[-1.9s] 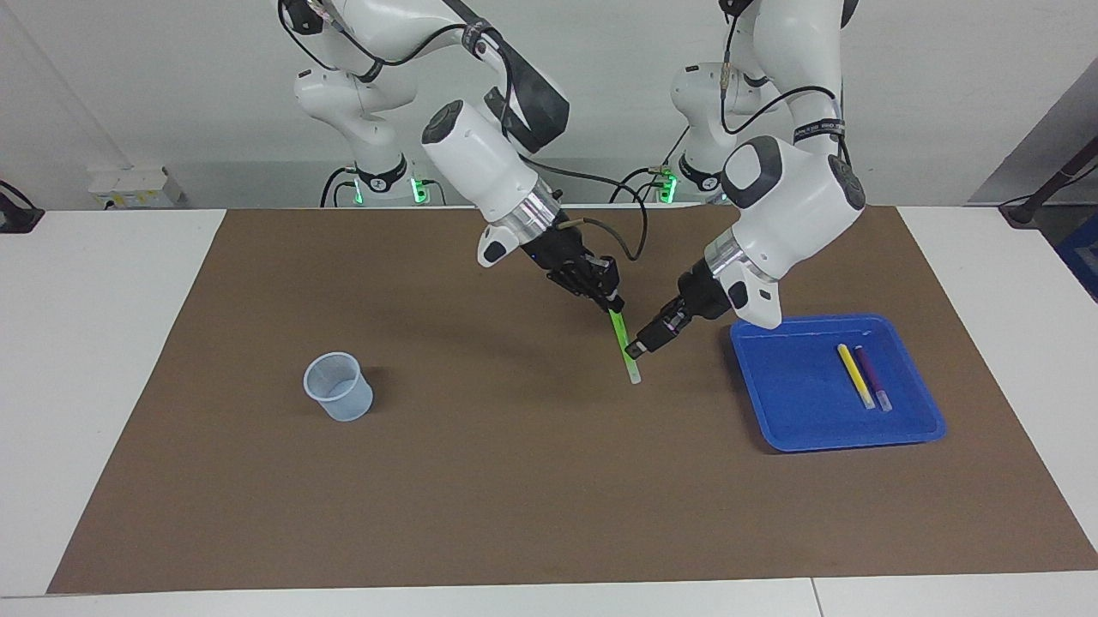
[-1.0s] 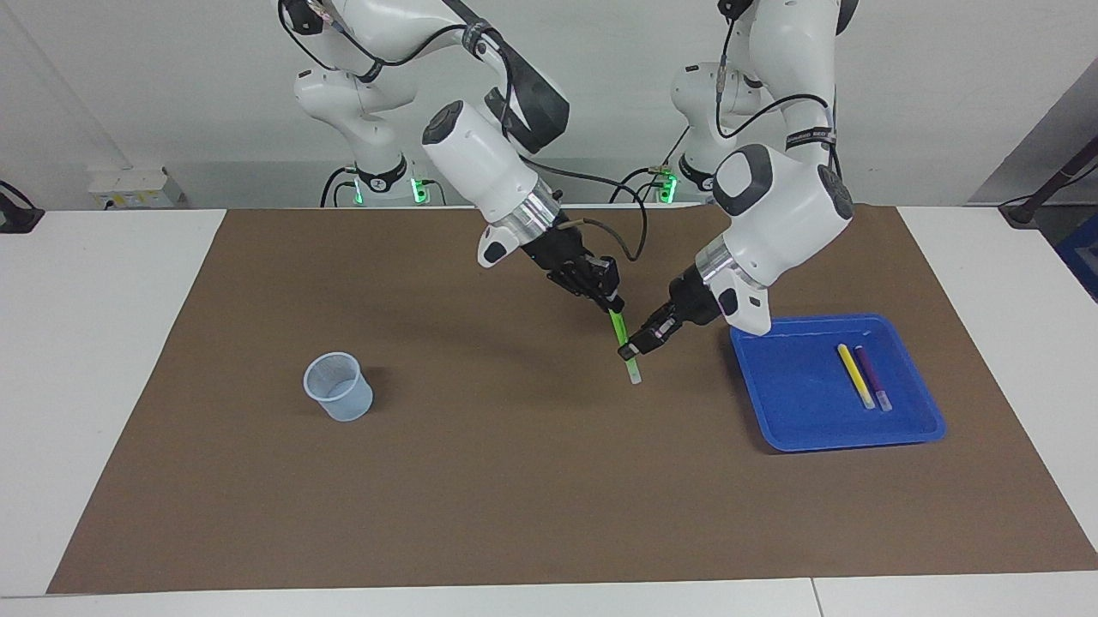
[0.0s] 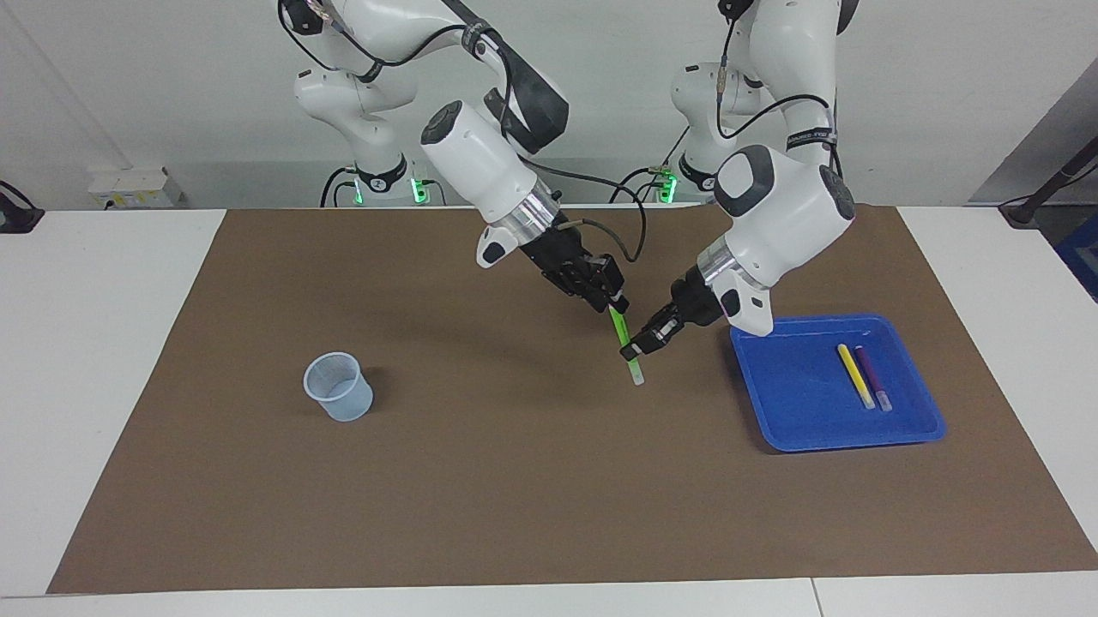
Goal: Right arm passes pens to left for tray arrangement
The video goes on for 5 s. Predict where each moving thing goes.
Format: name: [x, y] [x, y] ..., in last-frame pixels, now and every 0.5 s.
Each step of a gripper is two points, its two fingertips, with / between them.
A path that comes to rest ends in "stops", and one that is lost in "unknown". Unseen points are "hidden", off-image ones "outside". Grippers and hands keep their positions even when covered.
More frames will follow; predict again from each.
green pen: [626, 344] [663, 353] [718, 364] [799, 370] [798, 384] [801, 387] [797, 387] [792, 386] stops
robot's left gripper: [630, 358]/[633, 354] [664, 369]/[669, 365] [721, 378]/[728, 376] [791, 380]/[800, 380] [795, 396]/[803, 397] [800, 398]/[809, 399] [795, 397]/[803, 397] [791, 396]/[799, 396] [788, 394]/[796, 394] [774, 390]/[800, 390] [771, 386]/[811, 385]
robot's right gripper: [600, 308]/[625, 309] [533, 311]/[574, 316] [430, 284]/[475, 284] [354, 258]/[409, 255] [284, 245]/[344, 240] stops

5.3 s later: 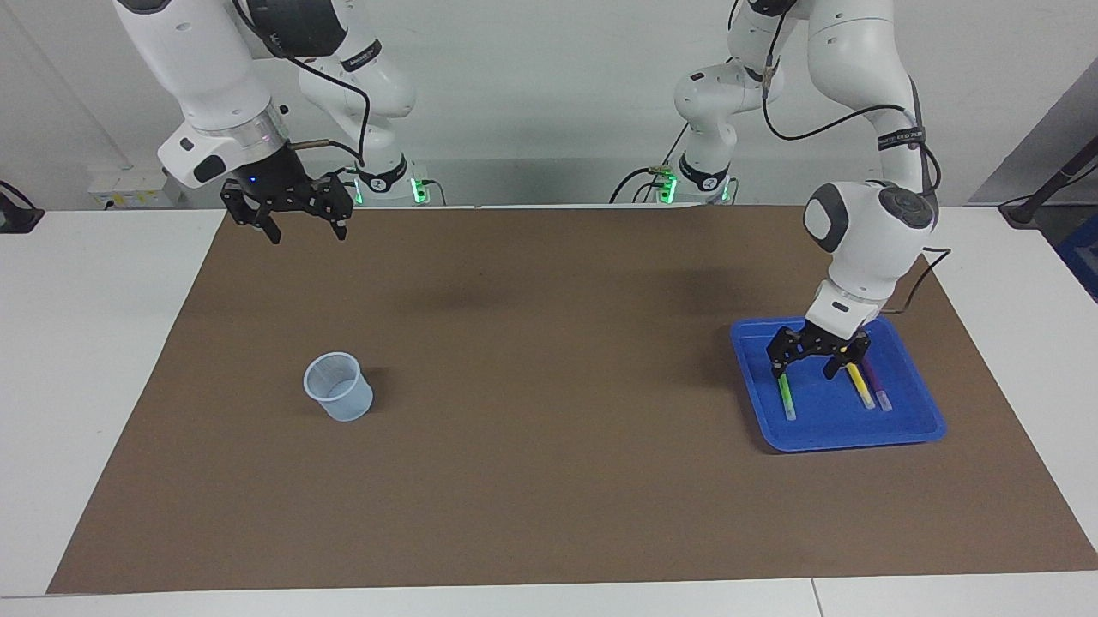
robot's left gripper: [779, 378]/[826, 379] [789, 369]/[839, 369] [806, 346]/[858, 346] [810, 336]/[863, 337] [809, 332]/[861, 332] [815, 312]/[867, 311] [825, 270]/[880, 271] [839, 259]/[895, 260] [839, 234]/[896, 236] [840, 241]/[898, 245] [837, 243]/[894, 244]

